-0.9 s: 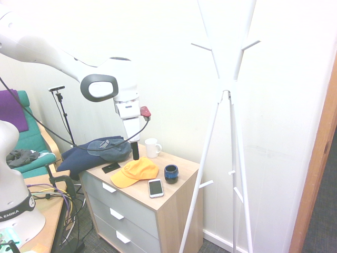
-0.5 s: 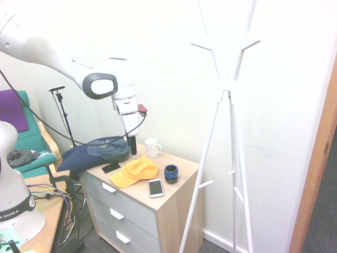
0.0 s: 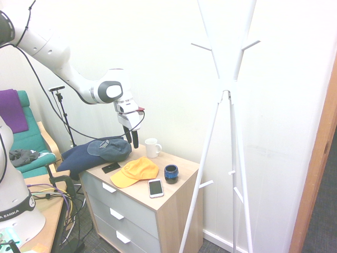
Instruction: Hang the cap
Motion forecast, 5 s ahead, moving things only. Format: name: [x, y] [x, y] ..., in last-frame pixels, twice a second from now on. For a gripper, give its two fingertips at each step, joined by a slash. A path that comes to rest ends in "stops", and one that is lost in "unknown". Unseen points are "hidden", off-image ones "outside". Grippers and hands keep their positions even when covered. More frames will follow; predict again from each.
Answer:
yellow baseball cap: [136, 172] [136, 172] [136, 172] [136, 172] [135, 173] [136, 169] [140, 157] [149, 110] [156, 37] [173, 56] [176, 64]
gripper: [138, 147]/[131, 143] [145, 153]/[137, 149] [148, 159]/[140, 156] [149, 159]/[141, 156] [145, 160]/[142, 159] [142, 158]/[142, 158] [138, 138]/[137, 138] [149, 86]/[148, 88] [147, 11]/[147, 14] [164, 30]/[164, 33] [166, 42]/[166, 44]

